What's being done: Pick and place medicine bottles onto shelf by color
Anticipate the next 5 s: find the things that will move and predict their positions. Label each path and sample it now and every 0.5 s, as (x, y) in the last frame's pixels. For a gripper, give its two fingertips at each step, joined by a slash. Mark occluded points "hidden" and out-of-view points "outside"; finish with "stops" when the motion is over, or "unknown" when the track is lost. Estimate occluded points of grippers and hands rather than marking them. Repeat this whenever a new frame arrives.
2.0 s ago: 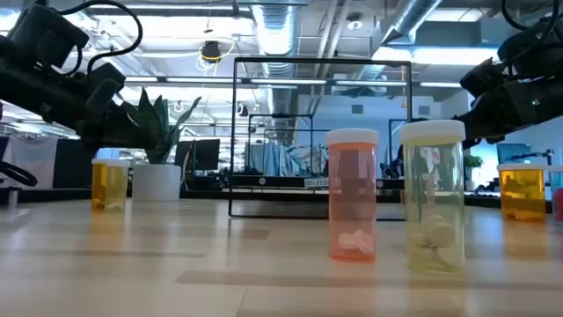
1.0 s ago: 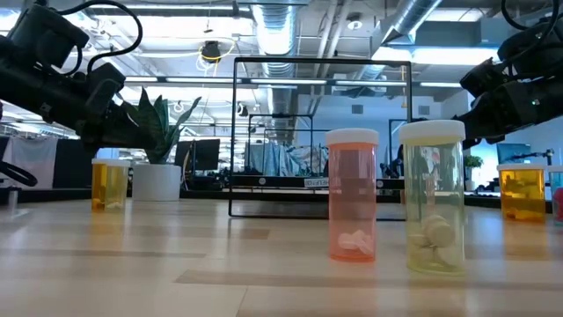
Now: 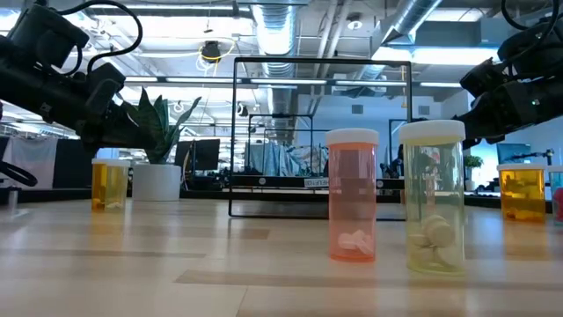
robot's left gripper: (154, 144)/(154, 144) (154, 143)/(155, 143) (154, 144)/(155, 143) (154, 146)/(154, 145) (153, 146)/(153, 146) (153, 146)/(153, 146) (153, 146)/(154, 145) (163, 114)/(164, 113) (144, 141)/(146, 141) (115, 147)/(117, 147) (109, 147)/(121, 147)

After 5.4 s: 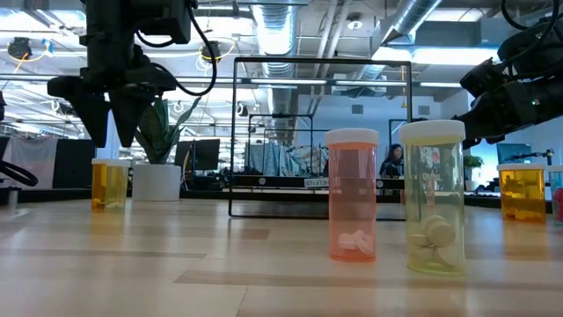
amber medicine bottle: (109, 184) (109, 184) (109, 184) (106, 184) (112, 180) (150, 160) (187, 140) (221, 135) (249, 147) (266, 152) (270, 155)
robot's left gripper: (104, 147)/(126, 147) (103, 157)/(129, 157) (102, 165)/(128, 165) (97, 176)/(123, 176) (101, 176)/(121, 176) (124, 163)/(142, 163) (176, 132)/(191, 129) (217, 120)/(229, 114) (246, 135)/(258, 134) (264, 150)/(276, 149) (265, 152)/(276, 151)

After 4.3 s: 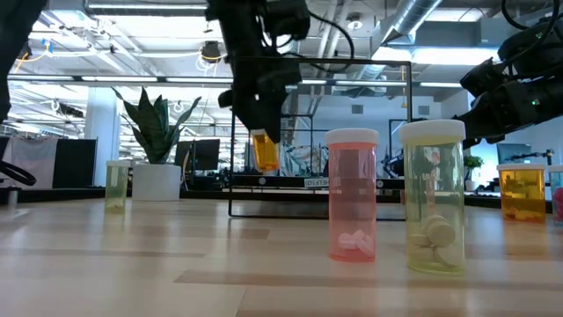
amber medicine bottle: (265, 151) (269, 154) (273, 157) stops
robot's left gripper: (263, 143)/(274, 143) (265, 152)/(276, 151) (267, 152)/(279, 150) (271, 151)/(287, 148) (273, 146)/(293, 140) (250, 121)/(267, 113) (239, 104)/(250, 86) (252, 134)/(261, 125) (258, 145)/(271, 139) (269, 154)/(283, 149) (269, 157)/(282, 152)

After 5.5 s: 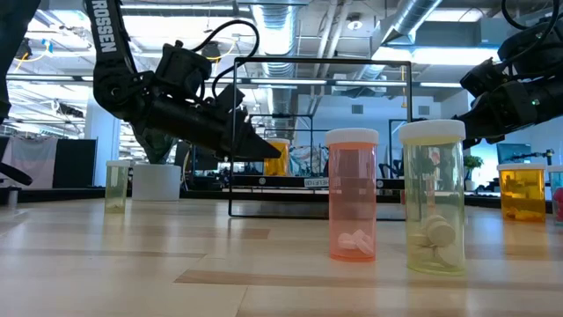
robot's left gripper: (270, 159)/(279, 156) (278, 158)/(285, 156) (280, 154)/(286, 153) (283, 153)/(289, 151) (281, 155)/(289, 154) (277, 159)/(284, 159) (277, 163)/(283, 162) (278, 164)/(285, 163) (277, 165)/(286, 163) (277, 165)/(290, 160) (256, 162)/(273, 156)

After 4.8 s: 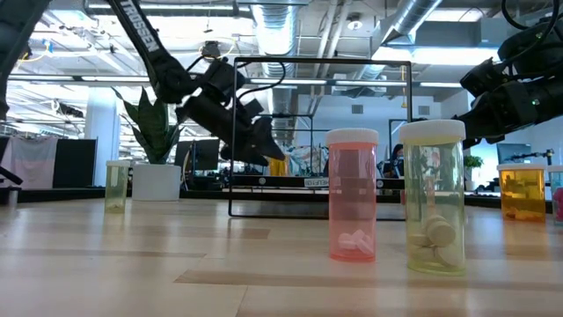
pale green medicine bottle: (117, 187) (117, 187) (117, 187) (117, 187) (117, 187) (117, 187) (117, 187) (118, 184) (147, 170) (195, 147) (232, 148)
robot's left gripper: (269, 164)/(284, 159) (228, 156)/(247, 150) (151, 166)/(181, 162) (113, 165)/(151, 164) (104, 163)/(148, 162) (98, 184)/(143, 187) (107, 184)/(137, 187) (115, 185)/(125, 186) (151, 167)/(160, 167) (201, 141)/(208, 141) (234, 146)/(240, 145)

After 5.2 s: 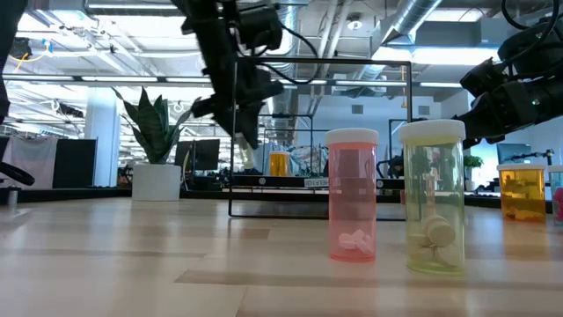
pale green medicine bottle: (245, 151) (267, 160) (275, 159) (275, 162) (275, 165) (271, 165) (270, 163) (272, 165) stops
robot's left gripper: (248, 148)/(253, 148) (268, 159)/(274, 159) (278, 157)/(284, 156) (277, 164)/(283, 163) (273, 164)/(279, 164) (266, 163)/(272, 163) (270, 162)/(276, 162) (271, 163)/(277, 163) (270, 163)/(279, 162) stops

